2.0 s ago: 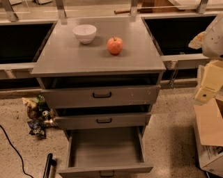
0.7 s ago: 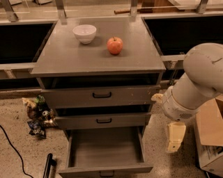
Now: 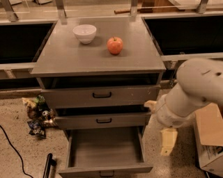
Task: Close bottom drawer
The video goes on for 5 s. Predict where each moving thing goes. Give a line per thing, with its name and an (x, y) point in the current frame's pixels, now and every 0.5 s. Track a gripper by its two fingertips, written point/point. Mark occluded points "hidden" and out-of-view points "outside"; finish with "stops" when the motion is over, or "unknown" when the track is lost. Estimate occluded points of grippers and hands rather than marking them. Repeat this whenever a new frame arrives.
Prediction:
robot gripper with yellow fingers: (145, 104)/(164, 154) (128, 120)/(145, 167) (114, 134)/(131, 177) (114, 135)/(132, 177) (113, 144)/(129, 177) (112, 156)/(126, 177) (112, 173)/(118, 177) (114, 177)/(116, 177) (118, 177)/(120, 177) (121, 177)/(123, 177) (123, 177)/(125, 177)

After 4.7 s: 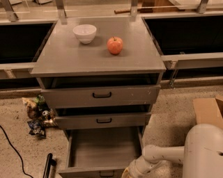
grey drawer with black handle: (106, 154) (106, 153) (106, 152) (106, 152) (106, 152) (105, 149) (105, 146) (105, 145) (105, 144) (105, 143) (105, 141)
robot gripper with yellow fingers: (122, 177)/(124, 177) (124, 177)/(125, 177) (125, 176)/(126, 177) (126, 175)/(127, 177) (127, 175)/(128, 177) (125, 167)/(132, 177) (124, 160)/(134, 177) (121, 160)/(129, 176) (121, 161)/(125, 169) (122, 160)/(123, 164) (122, 155)/(125, 164)

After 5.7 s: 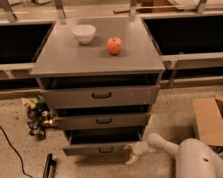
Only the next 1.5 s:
grey drawer with black handle: (105, 140) (105, 136) stops
robot gripper with yellow fingers: (123, 148)/(126, 163) (125, 140)/(131, 164) (126, 138)/(131, 161) (128, 135)/(134, 162)

